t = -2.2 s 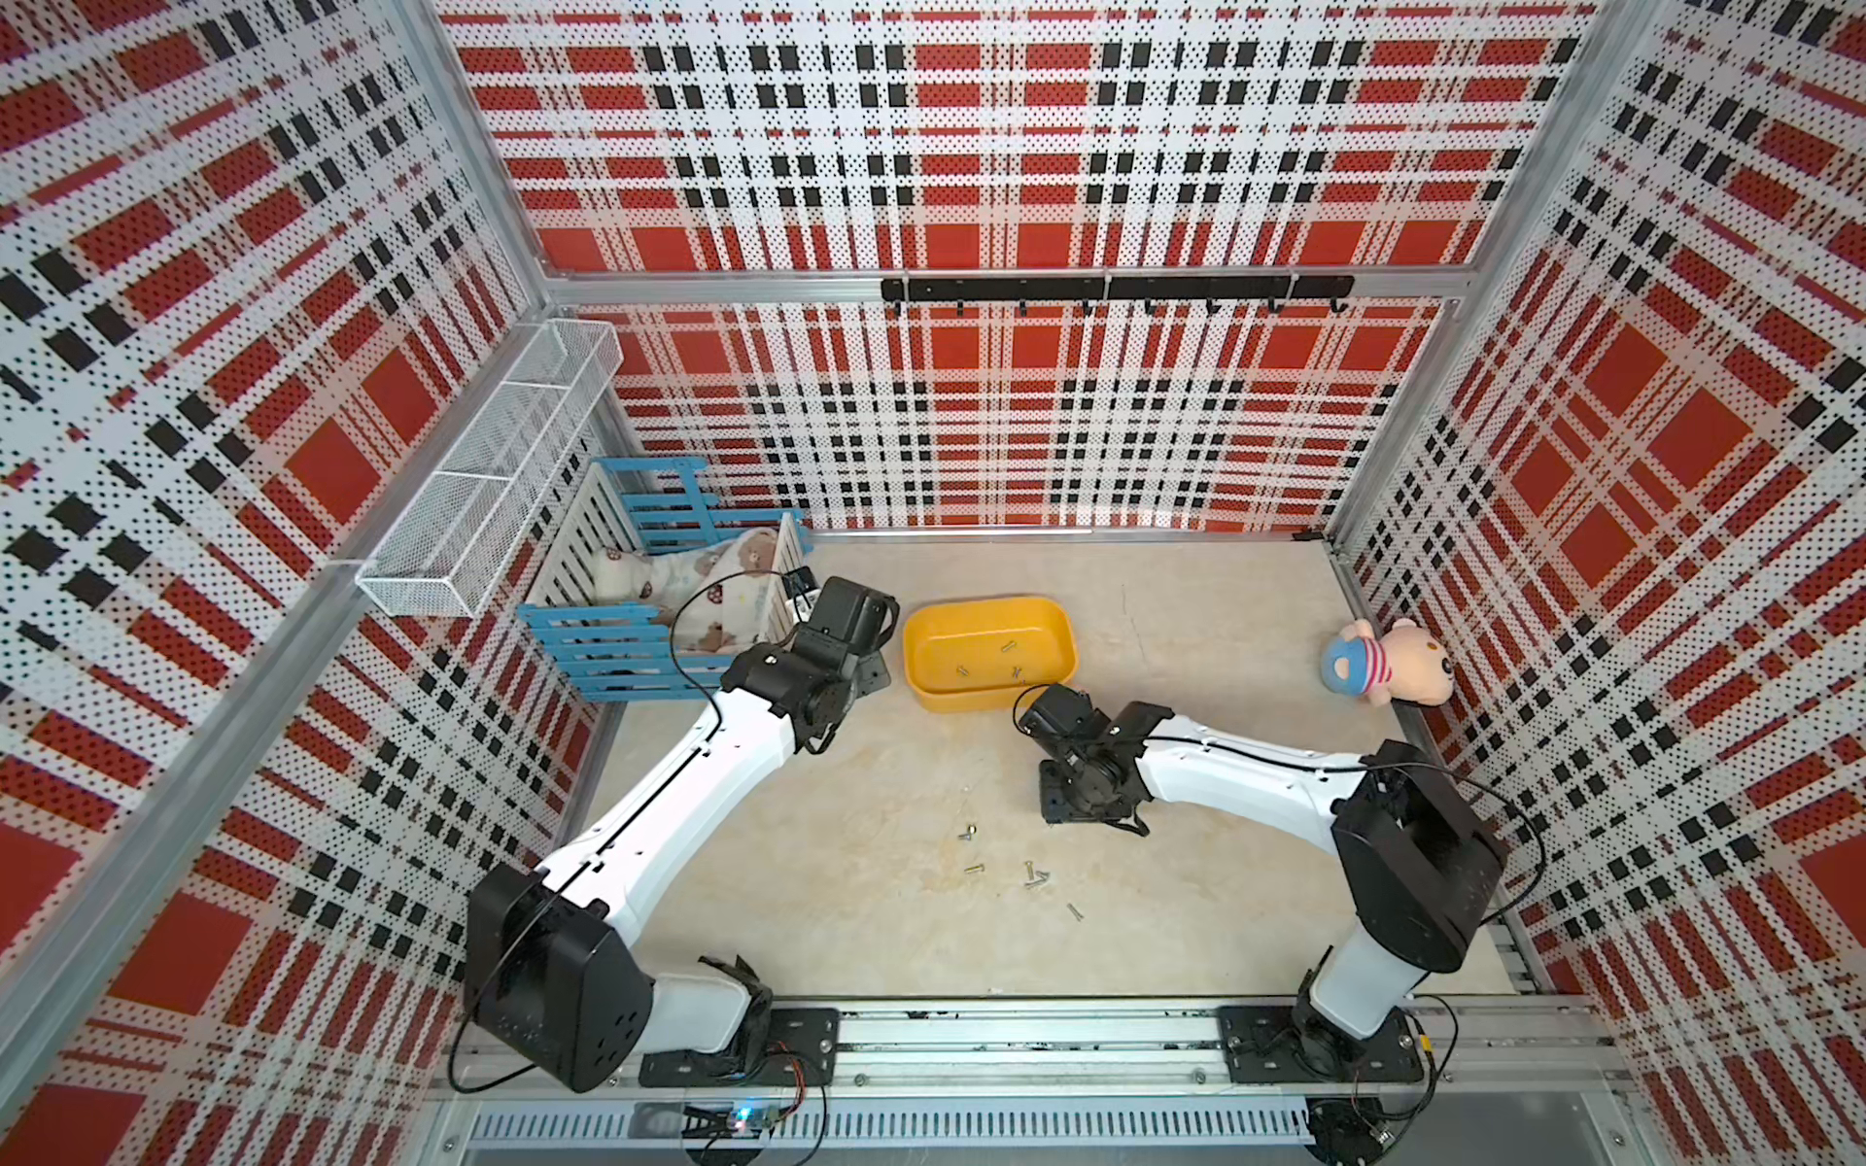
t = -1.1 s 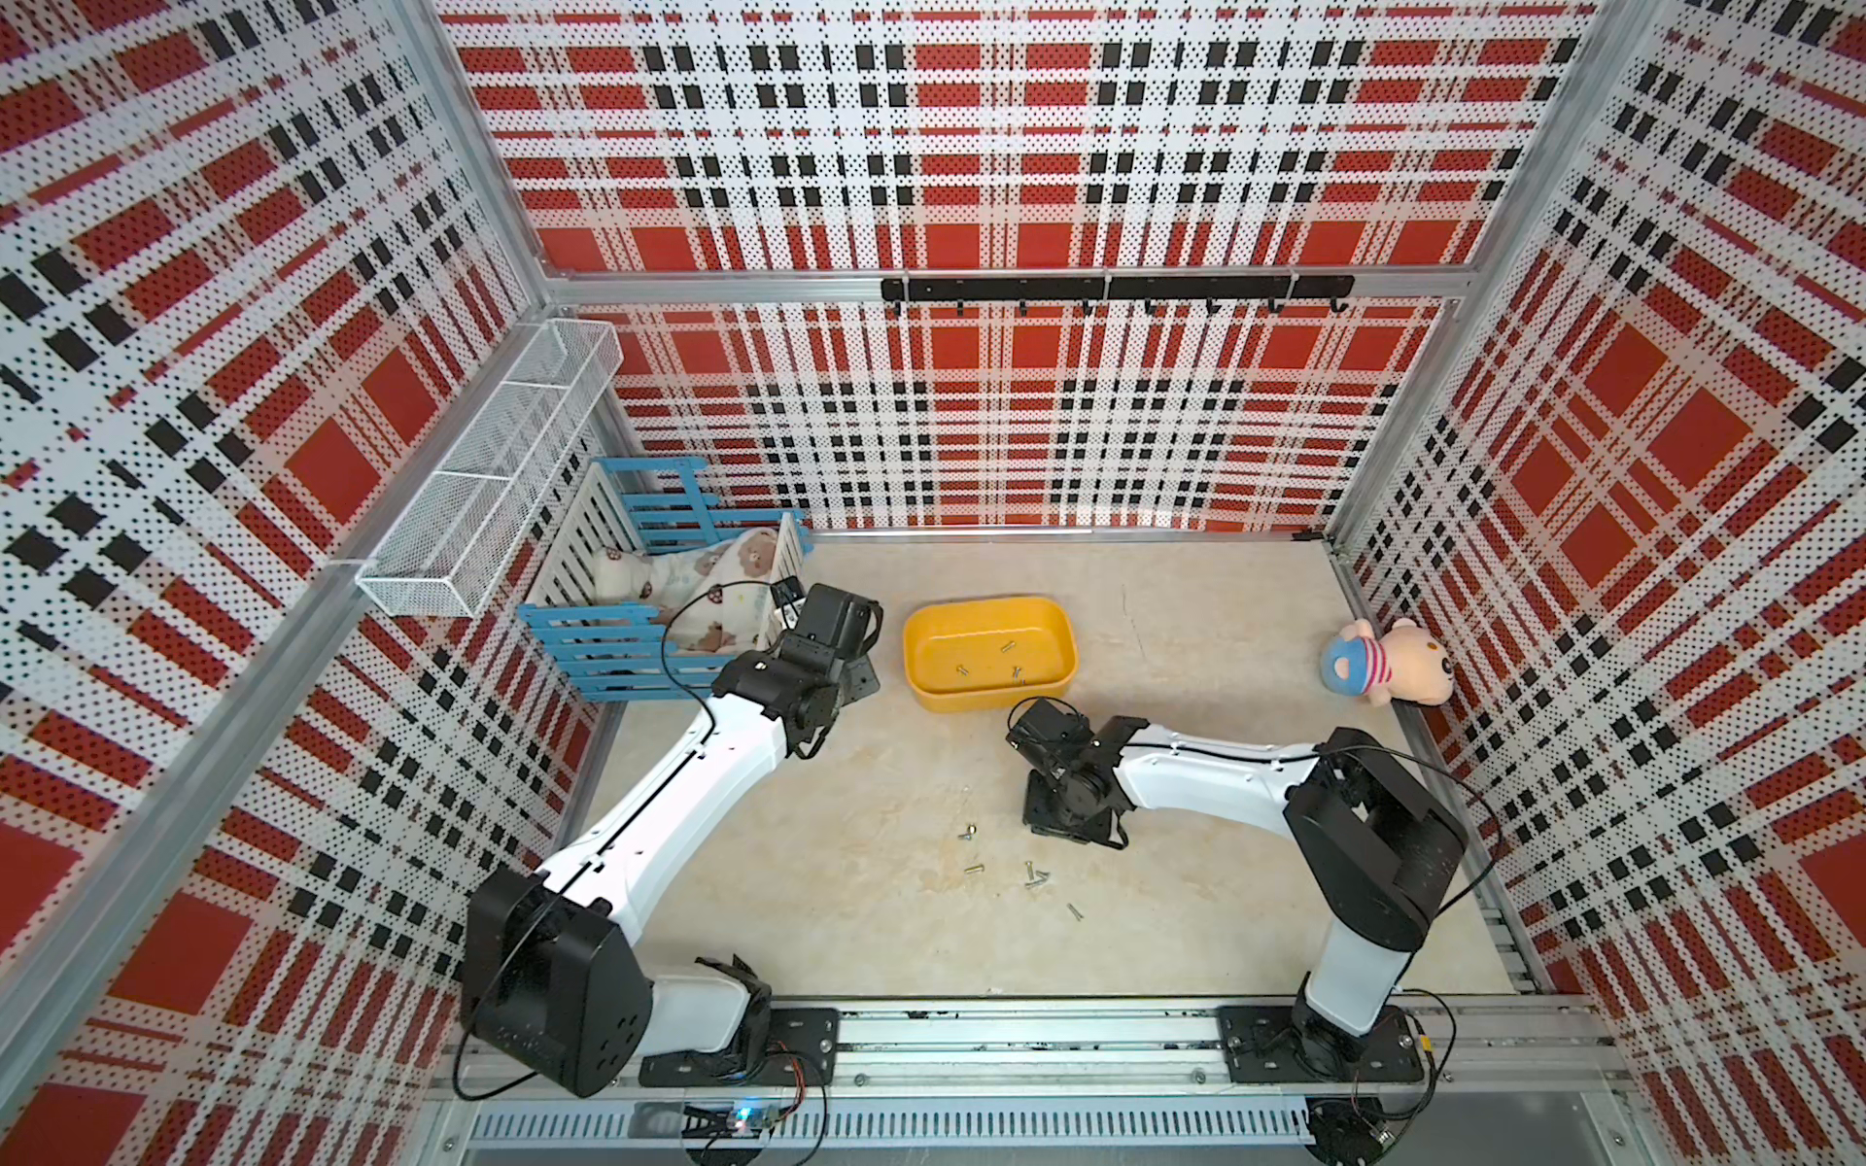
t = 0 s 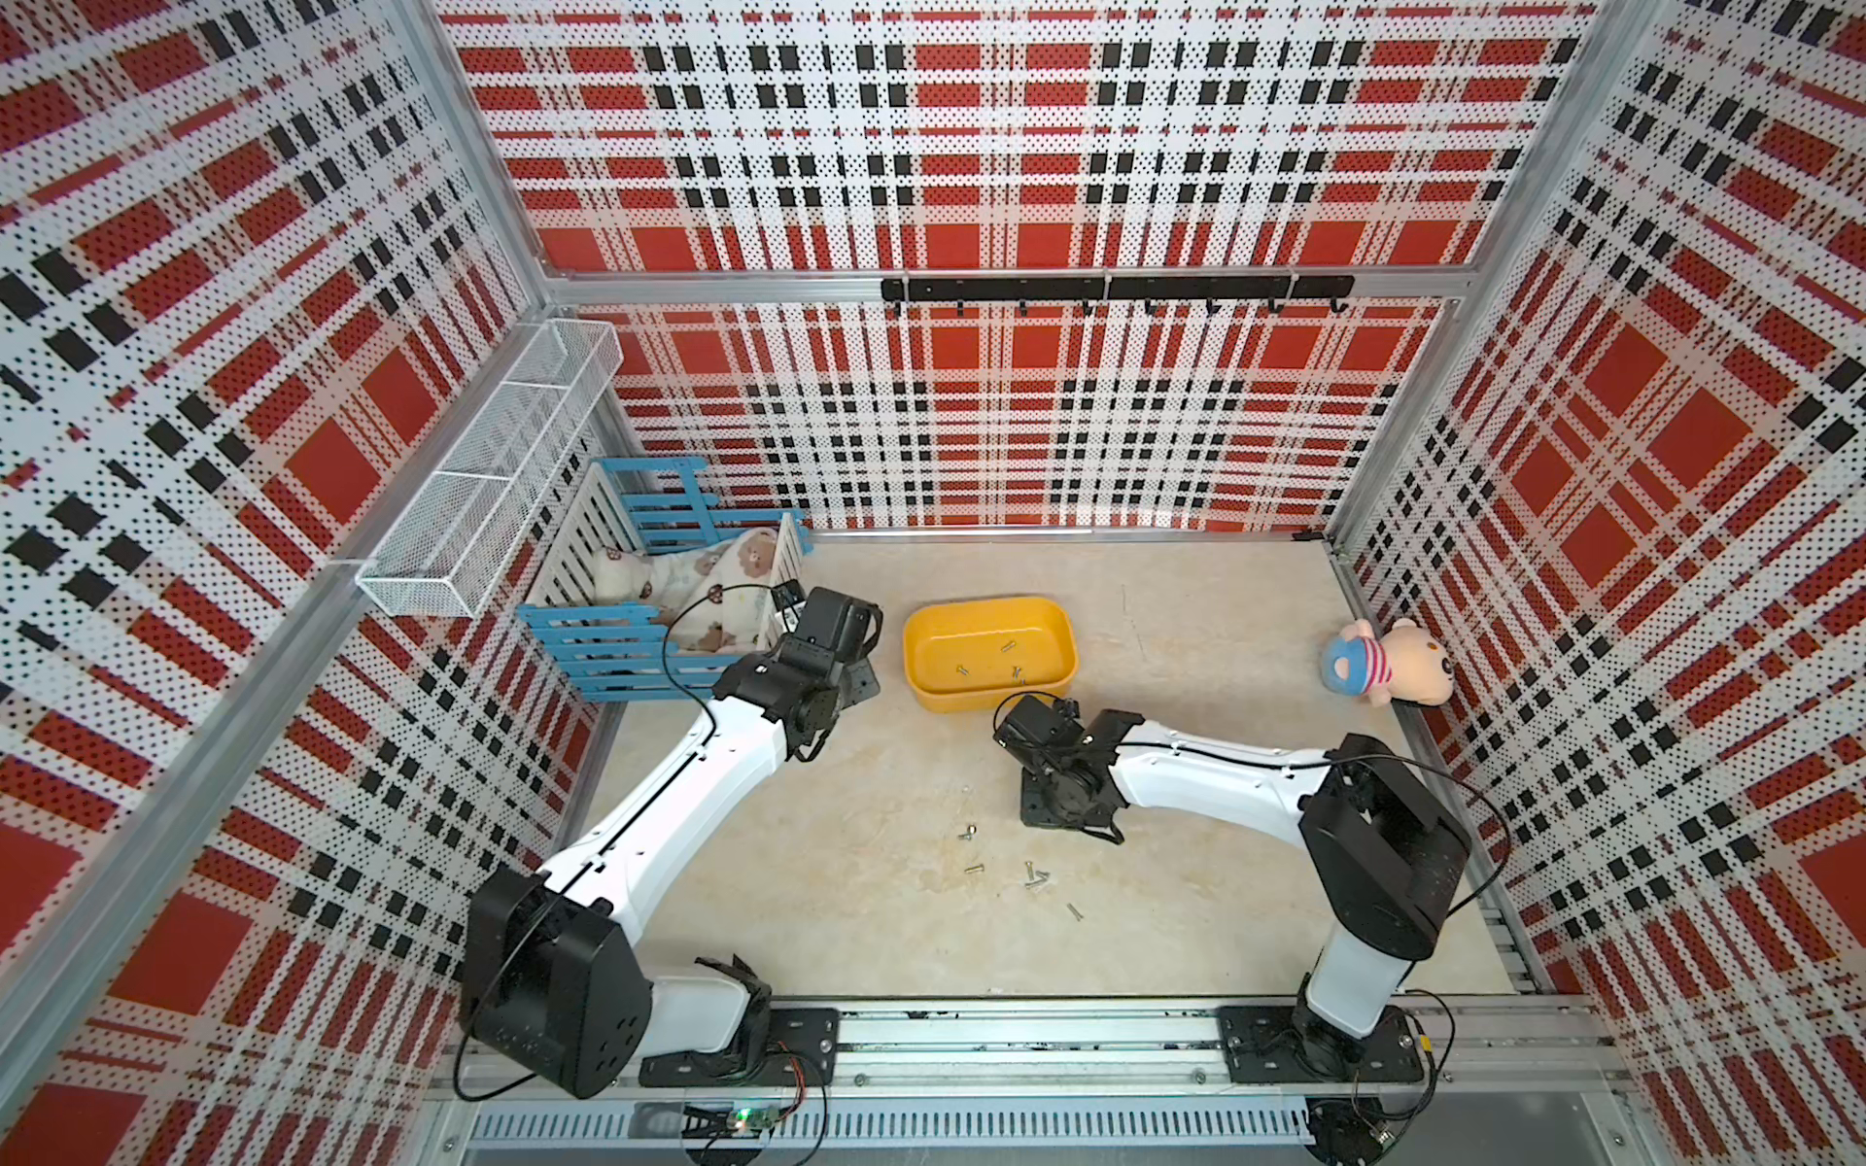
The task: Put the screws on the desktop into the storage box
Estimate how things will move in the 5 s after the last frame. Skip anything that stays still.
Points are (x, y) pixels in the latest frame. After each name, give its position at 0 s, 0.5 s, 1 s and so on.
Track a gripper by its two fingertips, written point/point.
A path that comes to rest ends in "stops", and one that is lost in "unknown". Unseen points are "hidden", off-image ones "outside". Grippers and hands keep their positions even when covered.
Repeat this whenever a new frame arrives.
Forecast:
right gripper: (1041, 810)/(1061, 813) (1063, 797)/(1083, 800) (1073, 805)/(1093, 807) (1071, 808)/(1090, 810) (1070, 811)/(1087, 813) (1073, 813)/(1082, 813) (1070, 807)/(1079, 807) (1049, 752)/(1058, 752) (1044, 647)/(1053, 647) (1018, 643)/(1027, 643) (1011, 656)/(1022, 656)

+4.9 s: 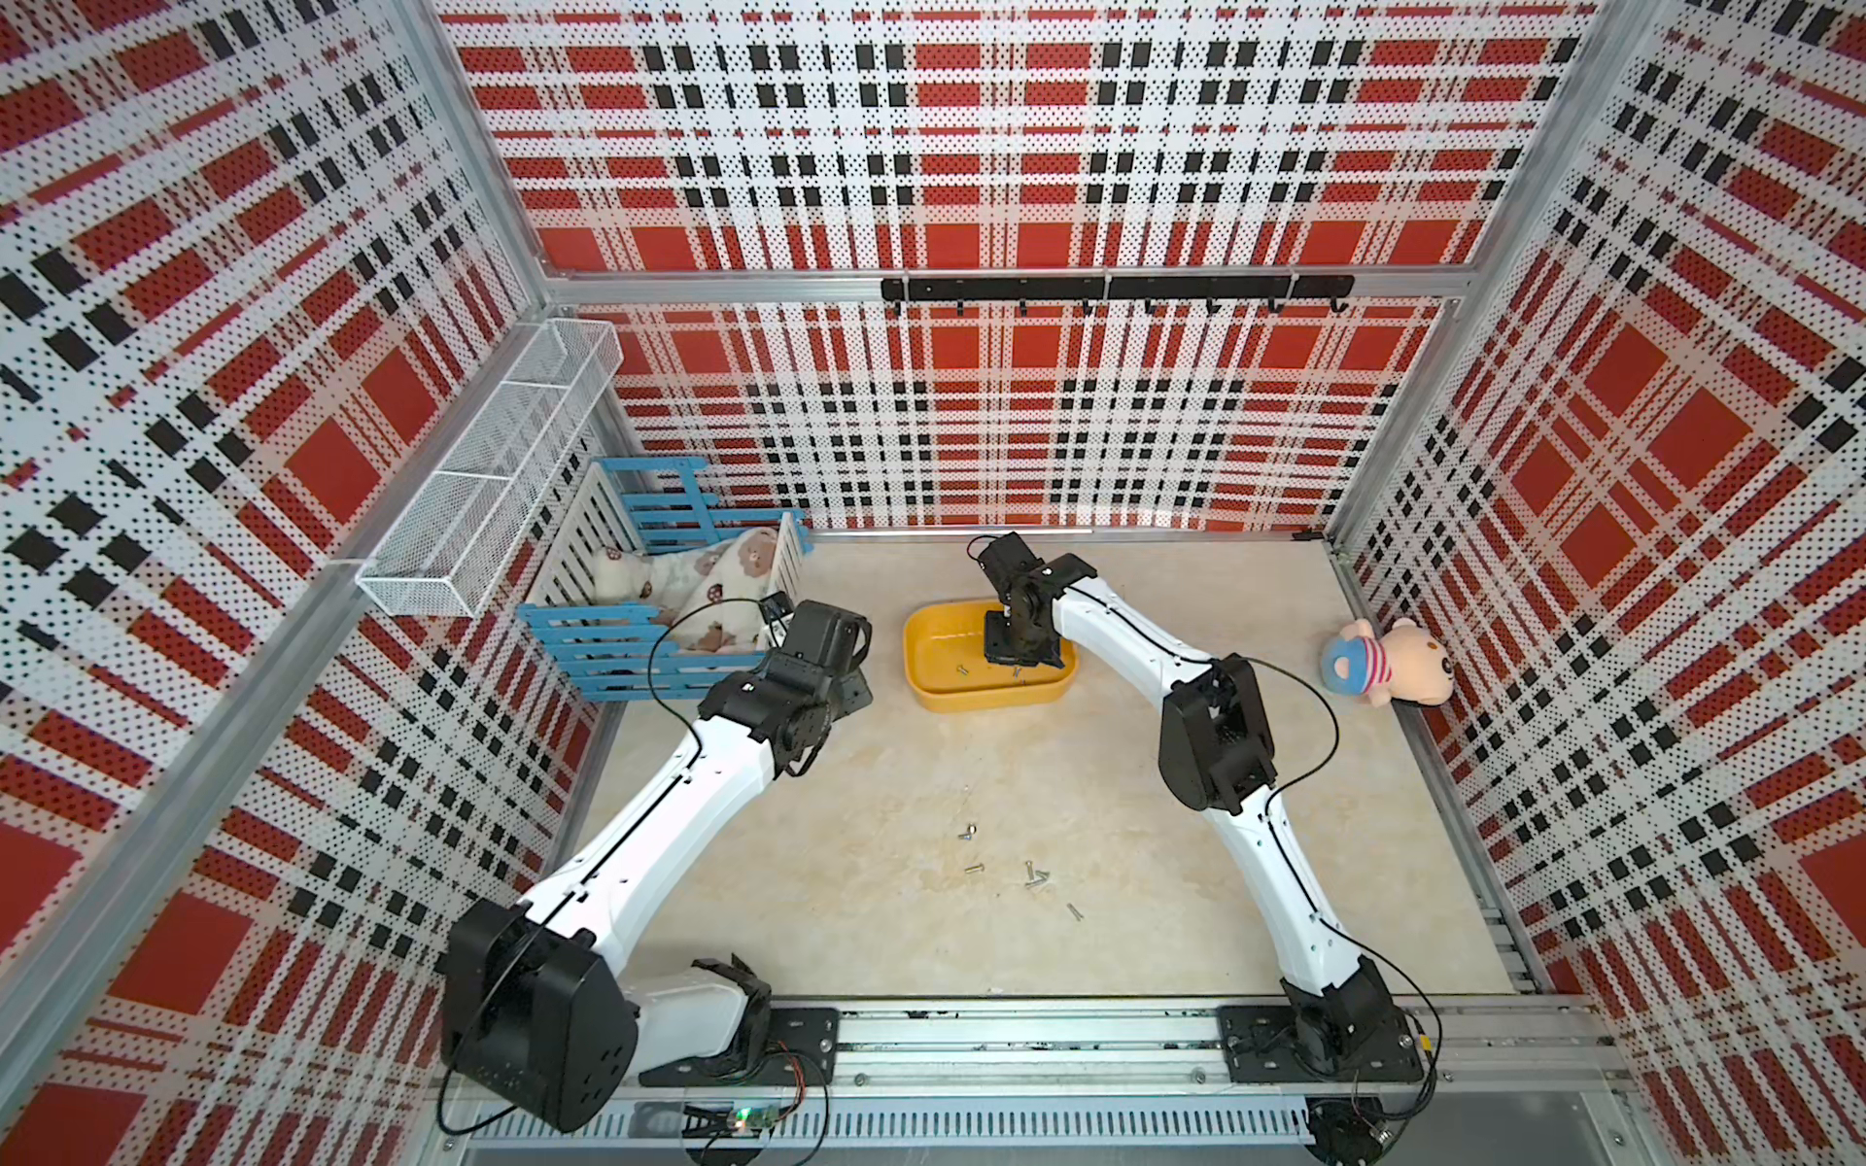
left gripper: (843, 705)/(860, 694) (849, 710)/(867, 699) (879, 722)/(899, 713) (921, 757)/(942, 751) (975, 817)/(998, 816) (985, 828)/(1008, 828) (982, 828)/(1002, 828) (971, 831)/(991, 831) (973, 831)/(984, 831) (974, 831)/(983, 831) (989, 798)/(998, 798)
right gripper: (1012, 656)/(1021, 656) (1013, 653)/(1030, 653) (1040, 630)/(1060, 632) (1087, 638)/(1107, 641) (1154, 679)/(1175, 685) (1166, 694)/(1186, 700) stops

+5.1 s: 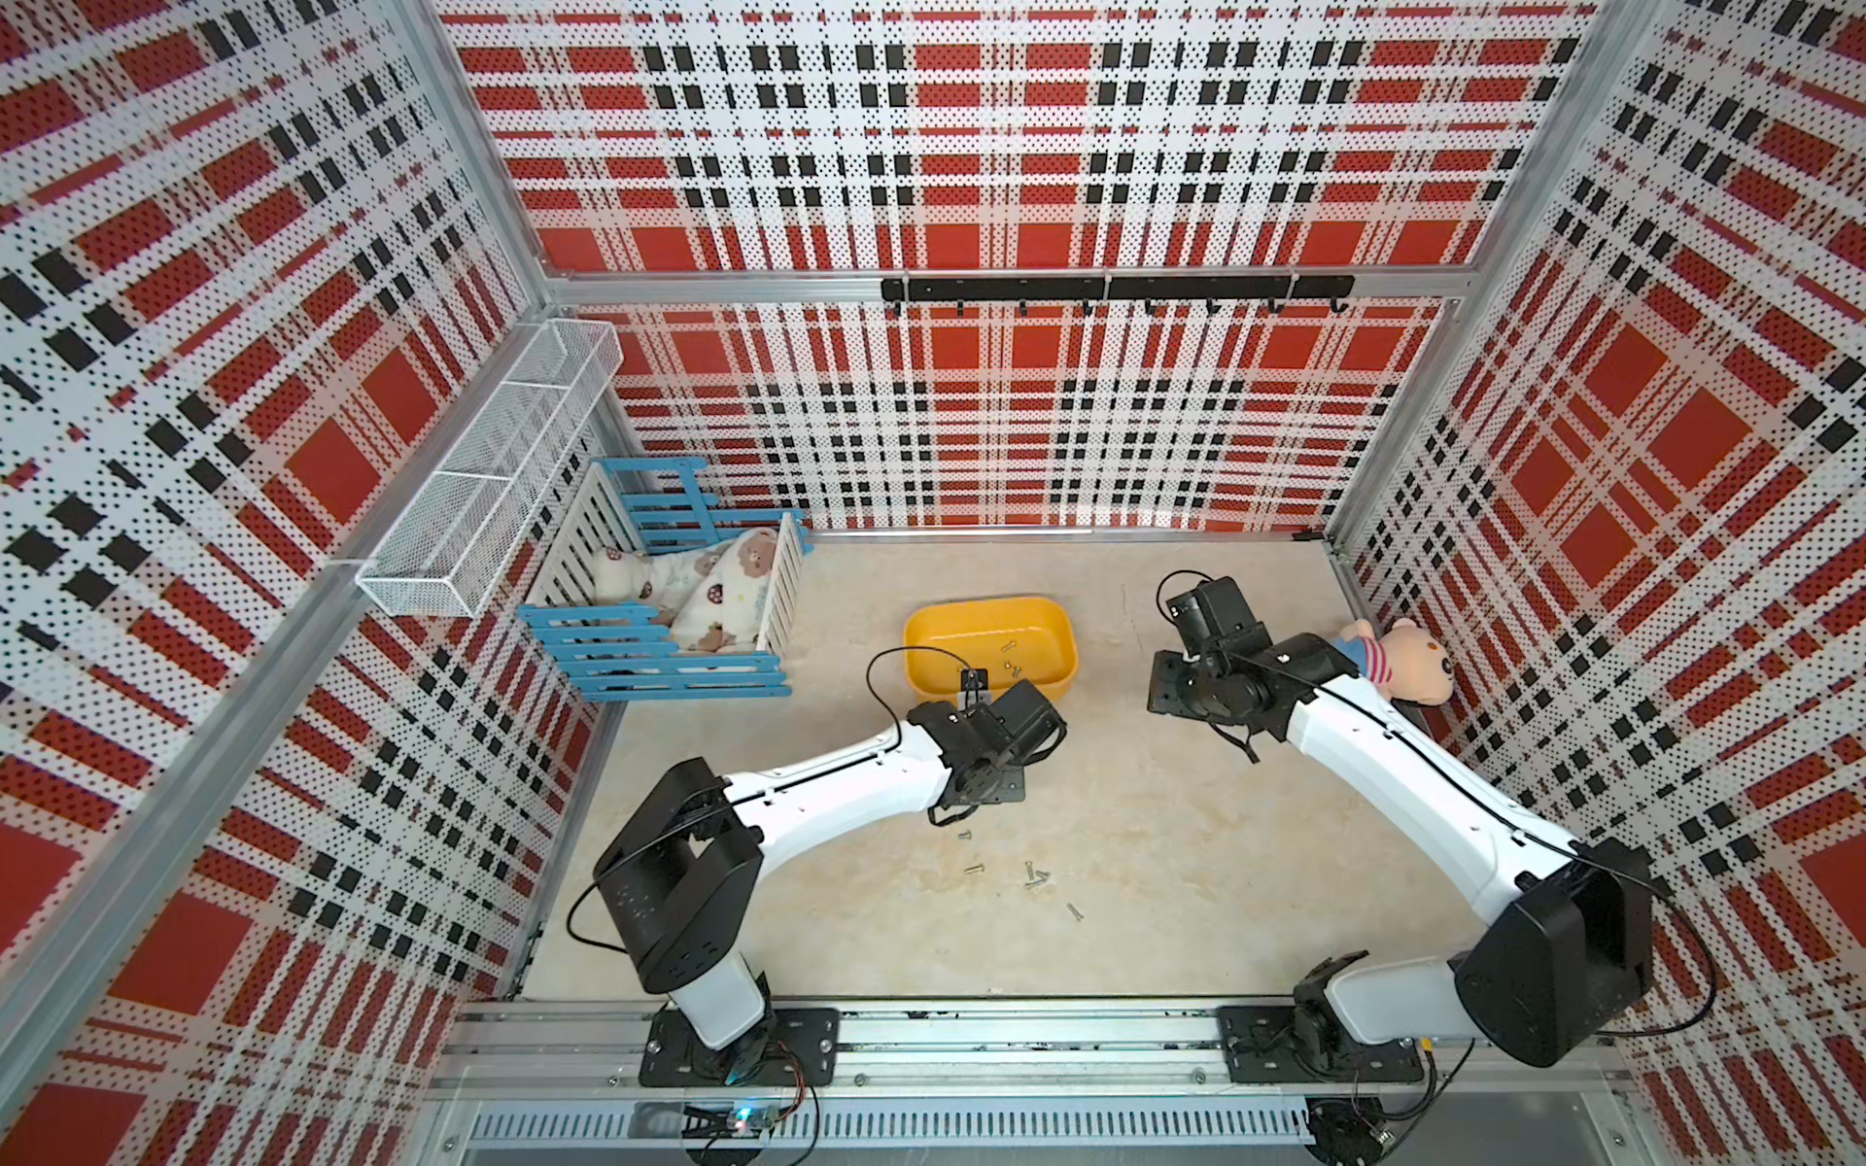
left gripper: (991, 793)/(1000, 793) (980, 673)/(988, 673) (965, 656)/(974, 653) (960, 658)/(974, 655) (958, 641)/(974, 637) (957, 618)/(974, 613) (945, 598)/(962, 592) (867, 633)/(885, 624) (793, 673)/(811, 662) (781, 683)/(798, 671) (781, 687)/(798, 676)
right gripper: (1160, 700)/(1181, 705) (1160, 700)/(1181, 705) (1160, 706)/(1180, 711) (1156, 708)/(1176, 714) (1154, 708)/(1174, 714) (1153, 708)/(1173, 714) (1134, 717)/(1155, 720) (1055, 767)/(1074, 761) (985, 810)/(1003, 799) (971, 827)/(988, 816) (961, 835)/(978, 821)

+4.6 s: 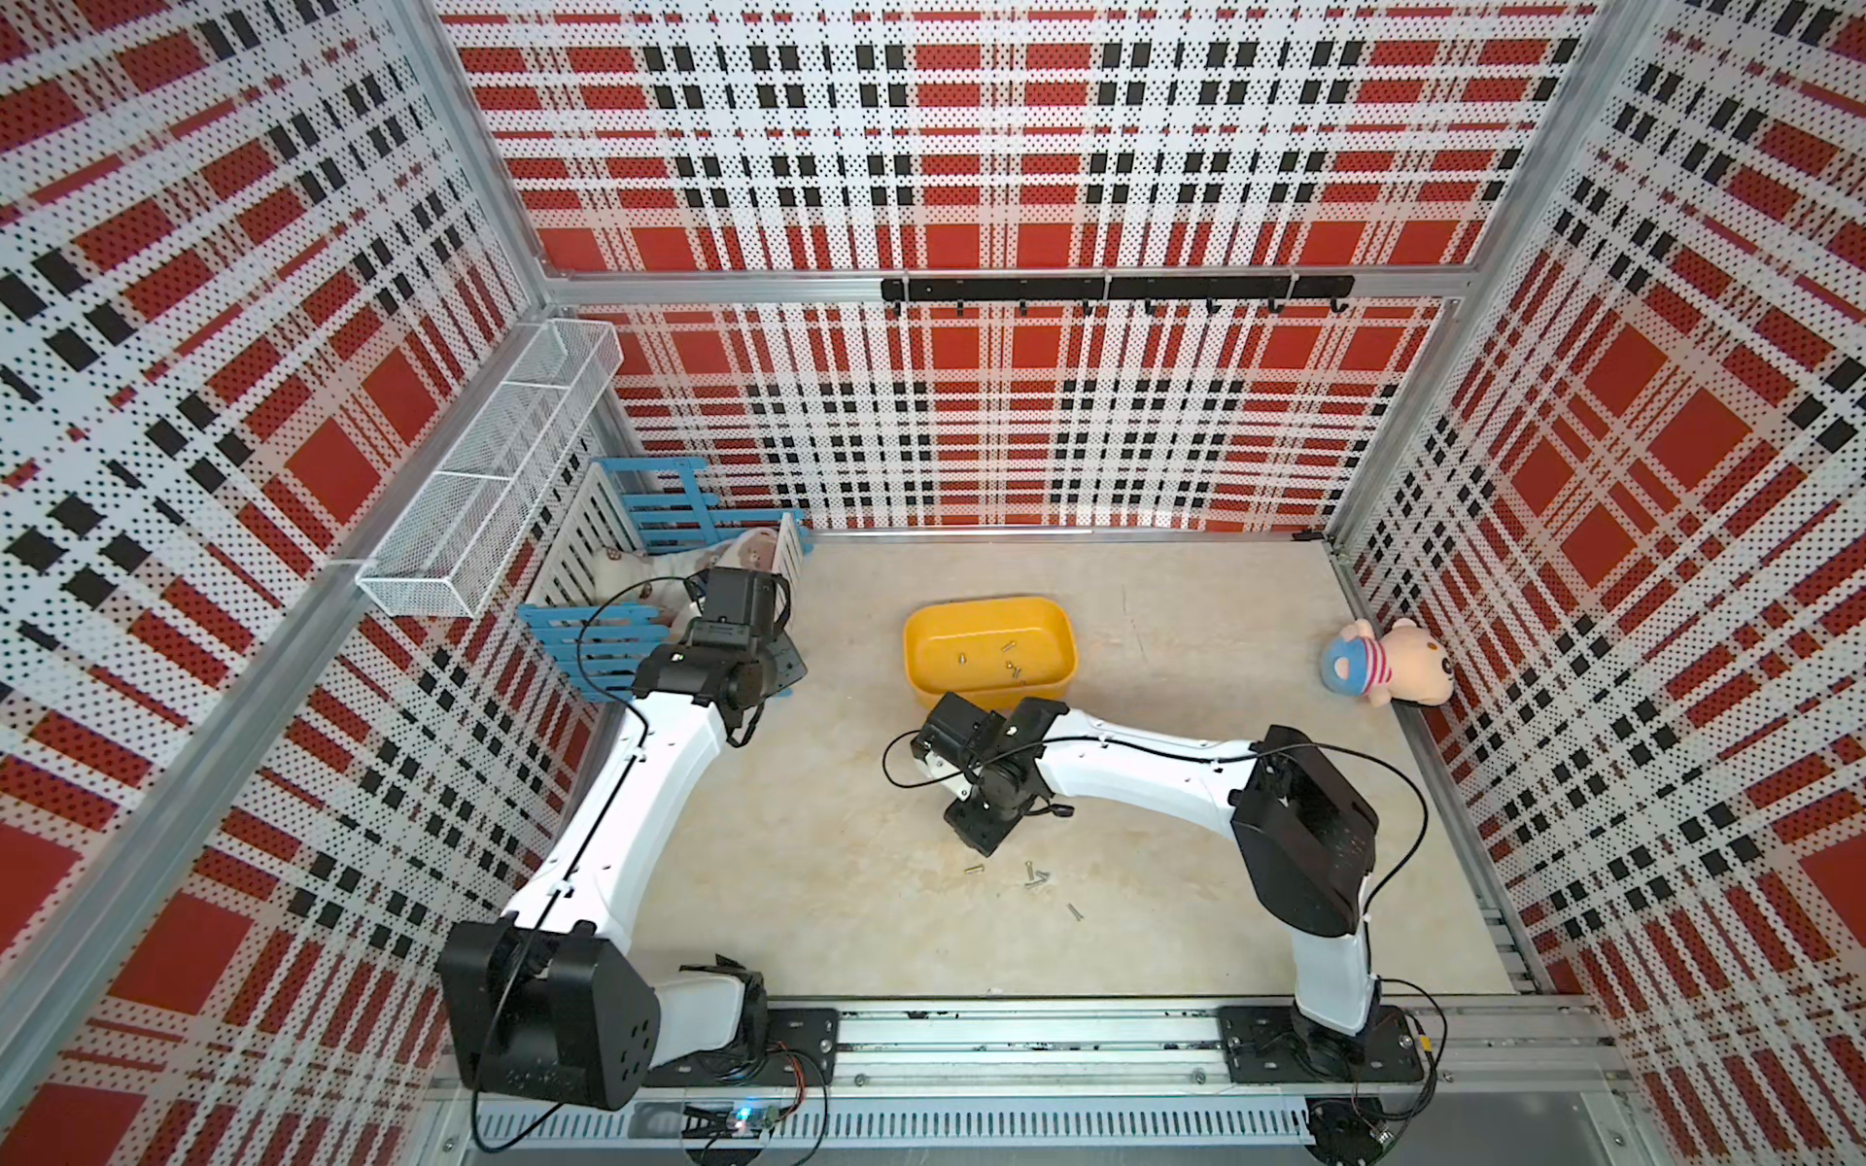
left gripper: (778, 685)/(796, 673) (781, 688)/(799, 676) (781, 691)/(799, 679) (781, 691)/(799, 679) (781, 691)/(799, 679) (781, 691)/(799, 679) (781, 691)/(799, 679) (783, 691)/(800, 680) (790, 694)/(807, 682) (801, 694)/(818, 682) (841, 704)/(861, 695)
right gripper: (968, 831)/(985, 819) (959, 837)/(977, 822) (959, 837)/(974, 825) (962, 834)/(971, 828) (962, 834)/(971, 828) (961, 829)/(970, 823) (966, 792)/(975, 786) (994, 675)/(1002, 669) (995, 648)/(1004, 643) (1009, 653)/(1019, 649) (1027, 637)/(1043, 631)

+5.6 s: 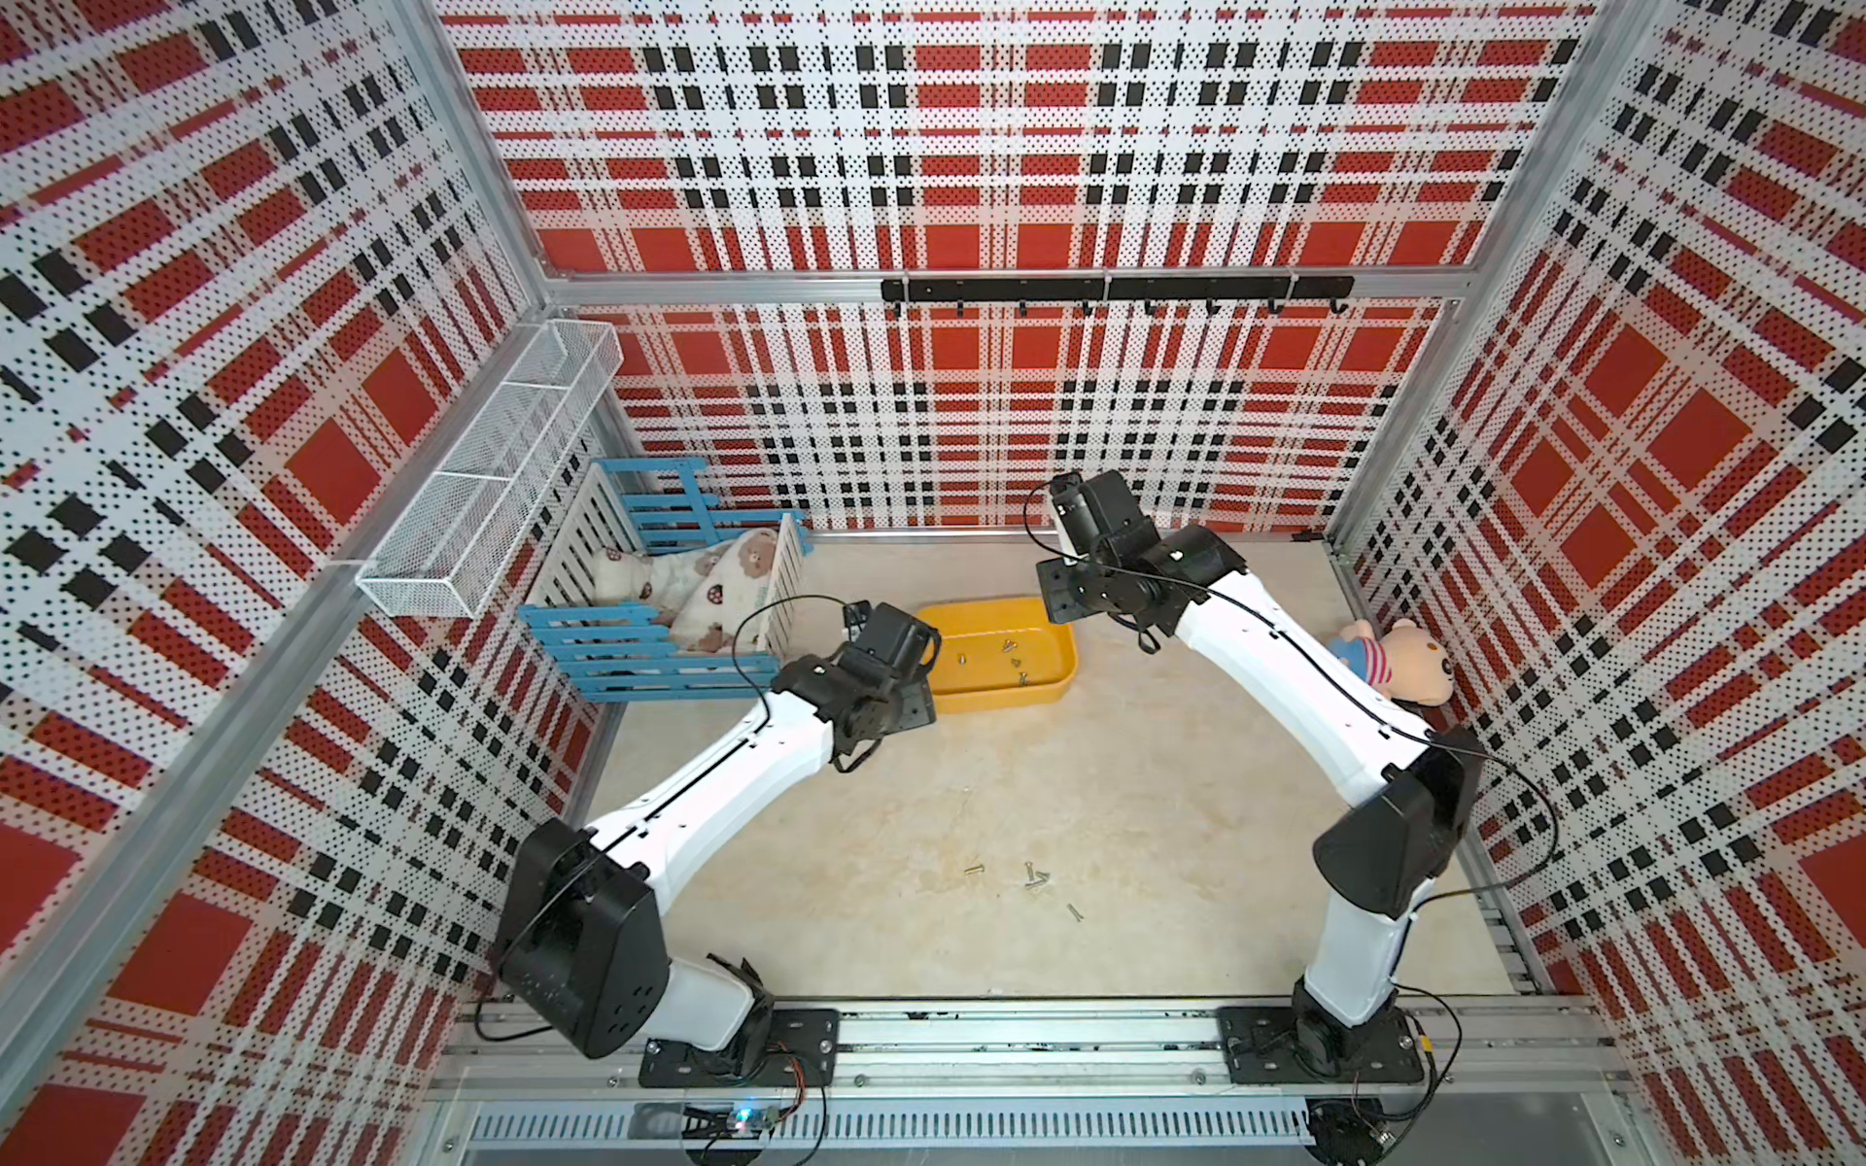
left gripper: (901, 720)/(924, 714) (990, 805)/(1013, 805) (991, 864)/(1014, 865) (976, 869)/(998, 872) (975, 869)/(988, 872) (972, 842)/(981, 842) (966, 810)/(974, 807) (952, 782)/(961, 779) (932, 775)/(941, 772) (914, 775)/(923, 772) (900, 776)/(909, 773)
right gripper: (1055, 609)/(1076, 603) (1123, 666)/(1143, 660) (1137, 695)/(1157, 689) (1137, 700)/(1157, 694) (1137, 703)/(1157, 697) (1137, 703)/(1157, 697) (1135, 704)/(1156, 698) (1116, 730)/(1136, 724) (1059, 810)/(1080, 801) (1035, 837)/(1054, 828) (1018, 858)/(1035, 850)

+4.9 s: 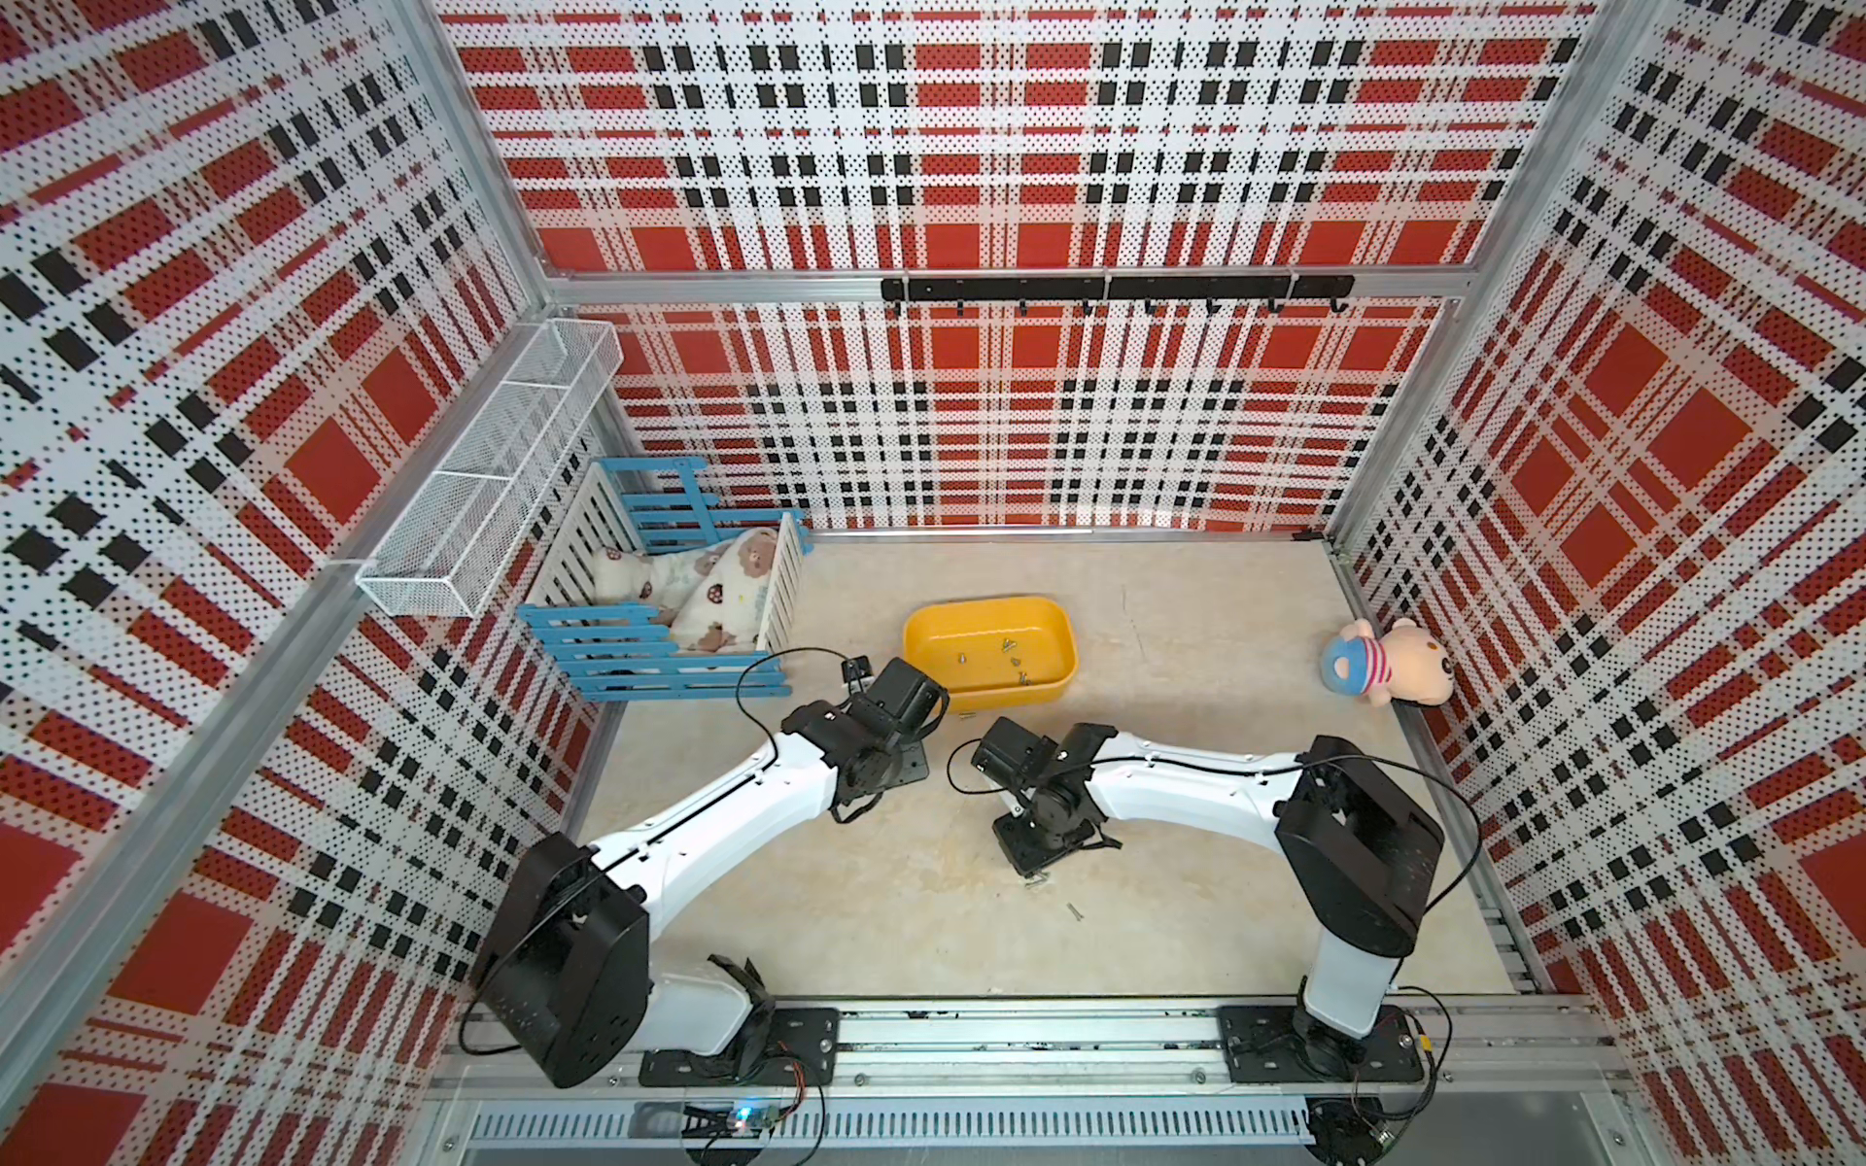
right gripper: (1018, 857)/(1035, 848) (1020, 862)/(1035, 853) (1023, 865)/(1033, 858) (1019, 857)/(1028, 851) (1007, 745)/(1016, 741) (1003, 661)/(1012, 658) (1008, 651)/(1018, 647) (1007, 644)/(1023, 638) (1026, 640)/(1046, 634) (1097, 794)/(1118, 786) (1081, 877)/(1101, 868)

